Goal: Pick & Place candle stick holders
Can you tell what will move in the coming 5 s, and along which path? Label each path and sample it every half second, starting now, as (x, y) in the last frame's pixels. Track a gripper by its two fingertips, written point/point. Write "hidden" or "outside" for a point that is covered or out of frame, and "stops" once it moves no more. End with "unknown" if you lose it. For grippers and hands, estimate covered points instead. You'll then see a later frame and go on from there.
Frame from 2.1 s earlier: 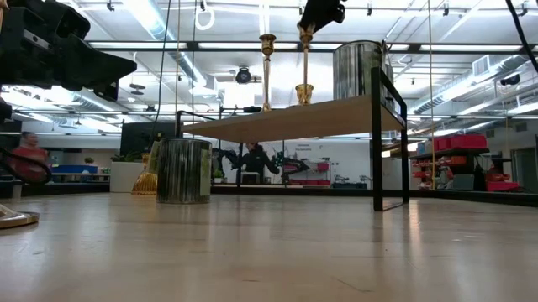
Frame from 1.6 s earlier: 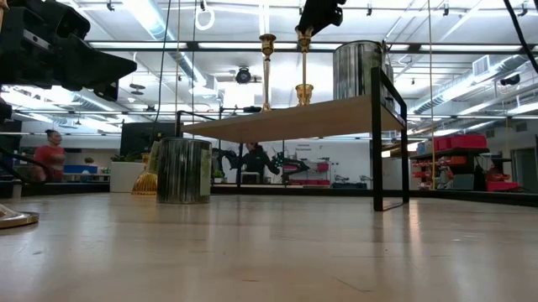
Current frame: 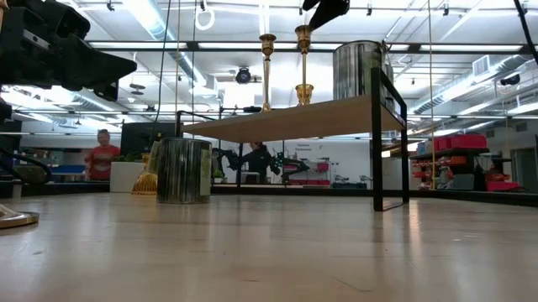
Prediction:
robot's right gripper: (306, 10)/(311, 29) outside/(321, 7) outside/(339, 11) outside/(338, 1) (343, 4)/(343, 4) outside (401, 16)/(400, 16) (405, 34)/(405, 34) (420, 43)/(420, 43) (422, 60)/(422, 60) (423, 77)/(423, 77)

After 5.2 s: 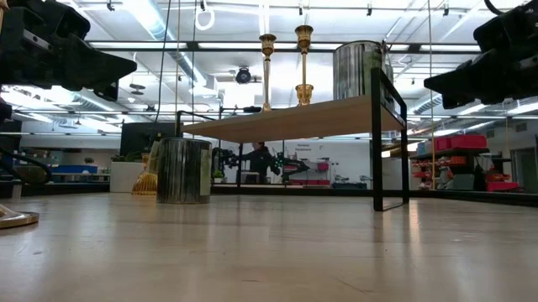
robot's left gripper: (134, 67)/(133, 67) (134, 67)/(133, 67) (134, 67)/(133, 67) (134, 67)/(133, 67) (134, 67)/(133, 67) (134, 67)/(133, 67) (134, 67)/(133, 67) (134, 51)/(134, 51) (129, 19)/(128, 18) (151, 19)/(150, 18) (185, 17)/(182, 9)

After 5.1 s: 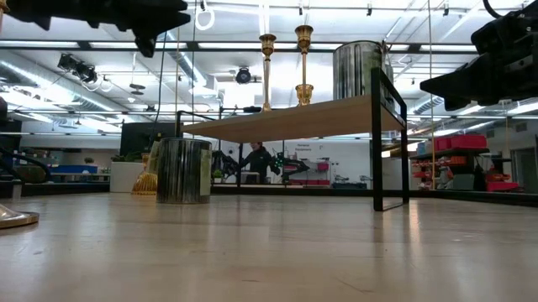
tall brass candlestick holder: (266, 76) (266, 76) (266, 76) (266, 76) (266, 76) (266, 76) (266, 77) (264, 78) (260, 78) (251, 74) (250, 84)
robot's left gripper: (191, 18)/(187, 6) (218, 38)/(221, 14) (245, 63)/(253, 47) (256, 84)/(268, 73) (263, 79)/(275, 68) (270, 77)/(280, 68) (271, 77)/(278, 72) (271, 77)/(275, 74) (268, 68)/(269, 67) (255, 55)/(256, 55) (256, 80)/(258, 79)

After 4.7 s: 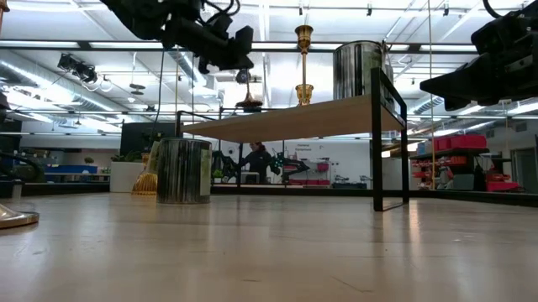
tall brass candlestick holder: (247, 72) (251, 92) (248, 98) (245, 103) stops
robot's left gripper: (253, 64)/(254, 63) (258, 83)/(259, 83) (257, 92)/(258, 91) (250, 95)/(252, 95) stops

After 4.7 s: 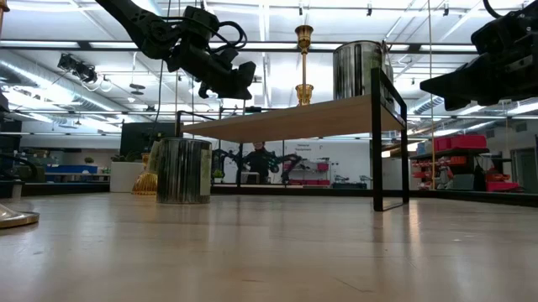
robot's left gripper: (249, 95)/(251, 95) (248, 94)/(250, 93) (250, 93)/(252, 92) (252, 97)/(254, 97) (250, 97)/(253, 96) (250, 97)/(252, 96) (247, 97)/(255, 96) (246, 97)/(261, 94) (241, 86)/(257, 84) (248, 74)/(262, 69) (274, 60)/(279, 47)

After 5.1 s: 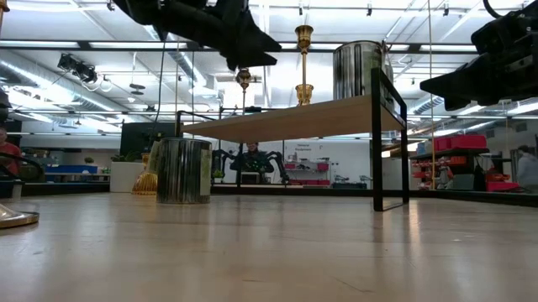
tall brass candlestick holder: (304, 70) (304, 70) (304, 70) (304, 70) (304, 70) (304, 70) (303, 70) (303, 67) (292, 64) (278, 61) (254, 71)
robot's left gripper: (277, 60)/(280, 48) (294, 71)/(298, 59) (298, 67)/(306, 54) (303, 69)/(312, 56) (307, 73)/(312, 64) (307, 72)/(311, 67) (308, 72)/(310, 68) (308, 65)/(309, 63) (304, 56)/(305, 55) (283, 54)/(284, 53) (261, 62)/(262, 62)

